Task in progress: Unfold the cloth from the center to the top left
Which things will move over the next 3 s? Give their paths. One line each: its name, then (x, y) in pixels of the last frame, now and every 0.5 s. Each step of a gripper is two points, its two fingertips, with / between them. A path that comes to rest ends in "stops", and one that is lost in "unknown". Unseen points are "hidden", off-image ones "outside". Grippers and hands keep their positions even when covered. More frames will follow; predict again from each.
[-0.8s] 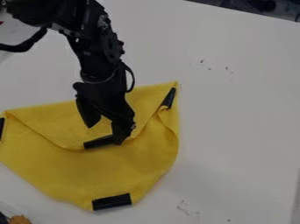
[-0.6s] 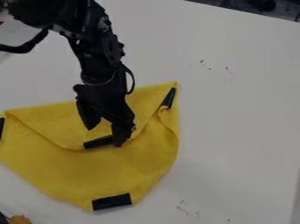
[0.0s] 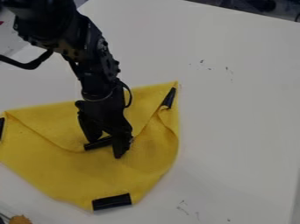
yellow cloth with black tabs: (92, 145) (92, 145) (93, 146) (94, 142) (91, 126) (93, 113) (94, 108)
black robot gripper: (93, 141)/(118, 157) (98, 142)/(109, 150) (98, 127)/(105, 132) (91, 88)/(97, 92) (84, 66)/(89, 70) (85, 57)/(90, 61) (80, 45)/(93, 57)

